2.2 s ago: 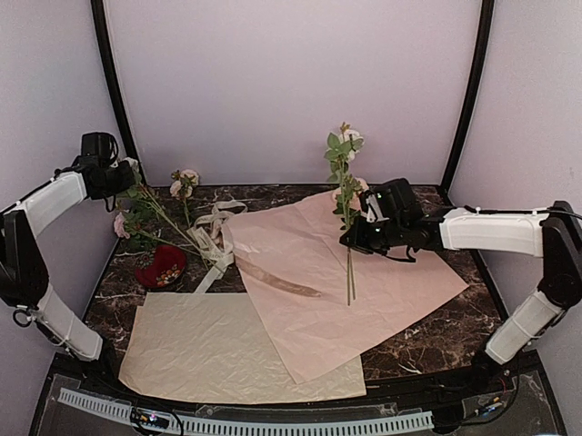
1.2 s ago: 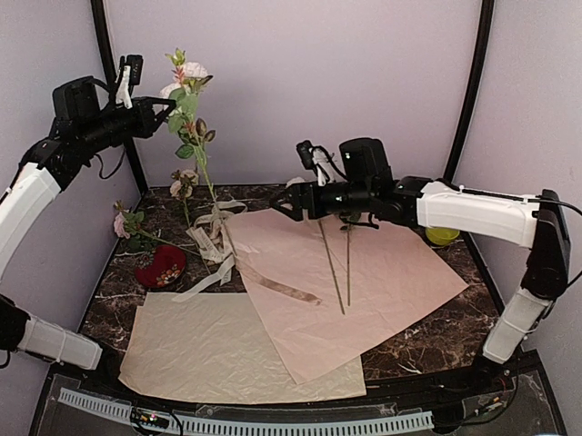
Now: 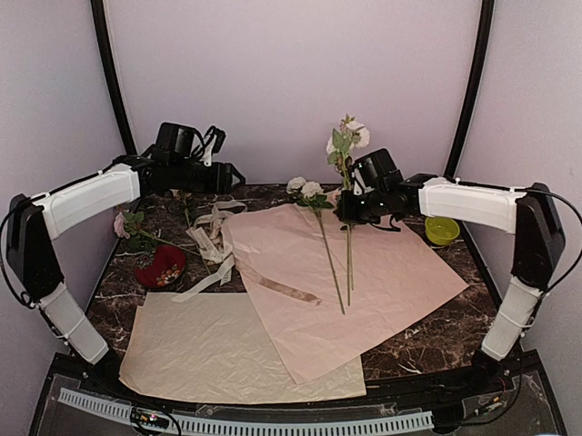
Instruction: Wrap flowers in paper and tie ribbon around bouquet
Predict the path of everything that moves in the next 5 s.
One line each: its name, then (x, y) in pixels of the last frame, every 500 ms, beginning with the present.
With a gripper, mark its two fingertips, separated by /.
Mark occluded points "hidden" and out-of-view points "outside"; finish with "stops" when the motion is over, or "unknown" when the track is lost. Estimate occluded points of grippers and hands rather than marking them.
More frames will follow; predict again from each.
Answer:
cream rose spray with buds: (346, 170) (342, 216) stops
tan satin ribbon: (262, 280) (262, 280) (262, 280) (263, 280) (263, 280) (263, 280) (263, 280) (262, 278) (255, 268) (253, 266) (254, 260)
robot's left gripper: (228, 182)/(245, 182) (241, 246)/(258, 254) (251, 270)/(256, 293) (252, 275)/(253, 285) (252, 273)/(254, 284) (252, 272)/(255, 283) (254, 266)/(256, 277) (268, 261)/(268, 286) (287, 269)/(285, 290) (287, 277)/(287, 277) (298, 272)/(298, 273)
robot's right gripper: (337, 214)/(339, 214) (338, 242)/(354, 242) (330, 254)/(347, 252) (332, 265)/(349, 263) (333, 271)/(350, 269) (313, 272)/(331, 267) (308, 300)/(317, 298) (293, 287)/(294, 287) (287, 276)/(287, 276) (300, 264)/(307, 266) (296, 274)/(304, 273)

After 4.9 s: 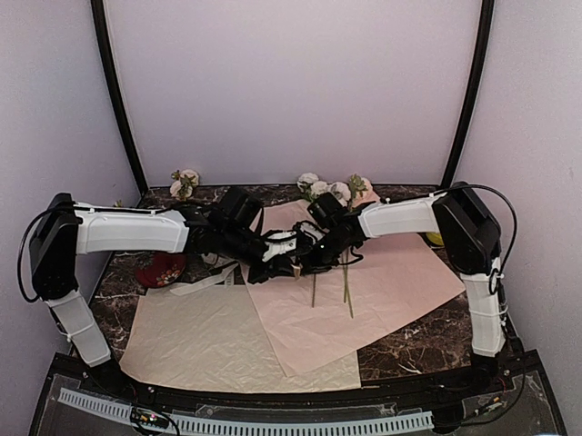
peach rose spray: (186, 204) (186, 204) (186, 204) (186, 204) (187, 204) (192, 205) (189, 185) (170, 114) (230, 86) (282, 86) (316, 146)
tan satin ribbon: (256, 263) (238, 239) (228, 240) (226, 282) stops
robot's left gripper: (298, 273)/(298, 274) (265, 214)/(265, 215) (229, 214)/(236, 237) (183, 175)/(200, 187) (170, 210)/(185, 206) (185, 220)/(194, 217) (187, 219)/(188, 219) (169, 143)/(170, 143) (248, 117)/(249, 117) (289, 132)/(289, 132) (252, 149)/(277, 151)
robot's right gripper: (295, 274)/(303, 273) (308, 276)/(315, 275) (314, 277)/(322, 275) (317, 280)/(327, 278) (318, 282)/(327, 279) (319, 282)/(328, 279) (319, 282)/(328, 279) (315, 269)/(325, 266) (278, 177)/(287, 175) (265, 177)/(268, 176) (321, 205)/(322, 205)

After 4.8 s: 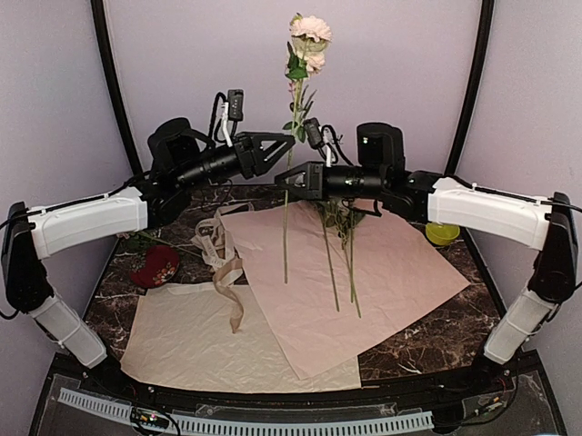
peach rose spray: (299, 99) (336, 201) (308, 227) (296, 237) stops
pink rose spray: (144, 233) (144, 233) (144, 233) (144, 233) (144, 217) (144, 202) (150, 120) (214, 126) (251, 153) (303, 185) (336, 214)
robot's left gripper: (283, 137)/(292, 139) (202, 165)/(230, 162) (130, 194)/(158, 182) (125, 228)/(145, 215) (138, 235)/(148, 228) (143, 204)/(144, 203) (143, 106)/(145, 106) (210, 105)/(211, 105) (259, 136)/(259, 135) (256, 177)/(272, 173) (257, 227)/(269, 231)
robot's right gripper: (278, 180)/(279, 180) (339, 246)/(340, 246) (346, 240)/(358, 240) (339, 239)/(353, 238) (334, 242)/(347, 241) (335, 240)/(348, 238) (325, 235)/(338, 233) (276, 189)/(285, 188) (256, 209)/(260, 208) (306, 223)/(307, 223) (337, 240)/(339, 240)

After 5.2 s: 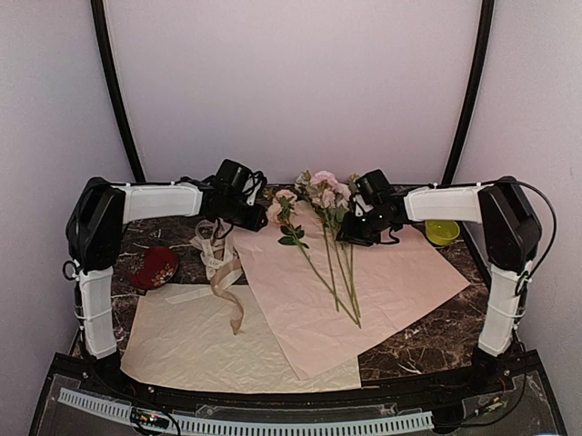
peach rose spray: (296, 237) (296, 237) (301, 236) stops
pink rose spray: (332, 223) (321, 235) stops
robot's left gripper: (258, 221)/(267, 223) (268, 217)/(275, 222) (279, 212)/(284, 218) (298, 208)/(303, 214) (287, 202)/(300, 218) (234, 193)/(256, 204) (207, 229)/(231, 236) (277, 304)/(277, 334) (288, 341)/(275, 365) (297, 339)/(288, 353) (295, 342)/(294, 343)
robot's right gripper: (338, 238)/(349, 240) (361, 225)/(372, 227) (357, 227)/(365, 227) (341, 234)/(347, 235) (368, 231)/(375, 232) (394, 257)/(403, 258) (390, 264)/(400, 264) (375, 262)/(385, 262) (348, 272)/(357, 272) (350, 278)/(358, 279) (343, 284)/(350, 285)

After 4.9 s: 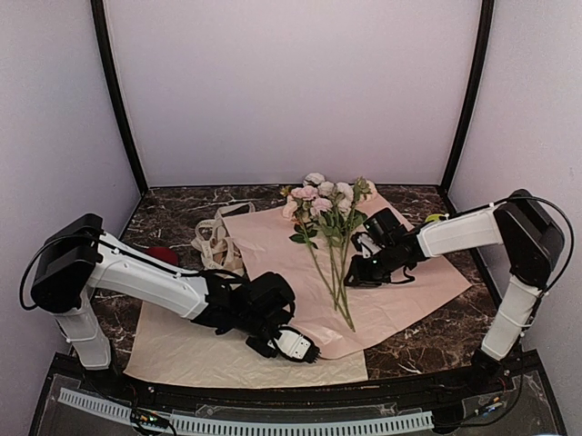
white rose spray: (328, 214) (322, 219) (321, 220) (320, 220) stops
cream rose spray with buds: (344, 220) (338, 224) (338, 225) (337, 226) stops
peach rose spray: (306, 235) (300, 242) (299, 242) (299, 242) (298, 243) stops
pink rose spray: (326, 233) (319, 239) (318, 240) (318, 240) (317, 241) stops
robot's left gripper: (294, 342)/(294, 343) (302, 346)/(301, 347) (304, 344)/(304, 344) (300, 312)/(300, 312) (302, 314)/(302, 315) (300, 315)/(300, 316) (299, 316)/(299, 317) (298, 317)/(298, 317) (288, 325)/(282, 344) (283, 343)/(279, 353) (282, 339)/(275, 356)
robot's right gripper: (345, 283)/(352, 283) (328, 294)/(335, 295) (335, 277)/(349, 277) (340, 306)/(350, 303) (338, 326)/(348, 317) (339, 342)/(355, 331) (347, 342)/(367, 328) (347, 345)/(352, 341) (352, 344)/(352, 343) (354, 347)/(355, 347) (361, 350)/(361, 350)

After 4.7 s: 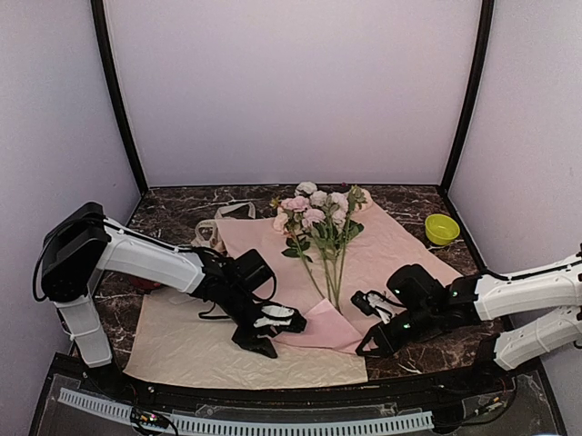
robot's left gripper: (281, 340)/(275, 357) (281, 342)/(279, 347) (283, 334)/(282, 335) (283, 324)/(278, 342) (280, 335)/(280, 336) (277, 332)/(273, 344) (298, 315)/(294, 334) (299, 325)/(299, 325) (297, 320)/(297, 320) stops
robot's right gripper: (358, 351)/(359, 351) (362, 348)/(362, 347) (363, 338)/(364, 338) (363, 328)/(364, 328) (366, 330)/(366, 330) (367, 333)/(367, 333) (364, 333)/(365, 333) (366, 328)/(367, 328) (373, 316)/(376, 315) (351, 302)/(356, 301) (360, 335)/(362, 335)

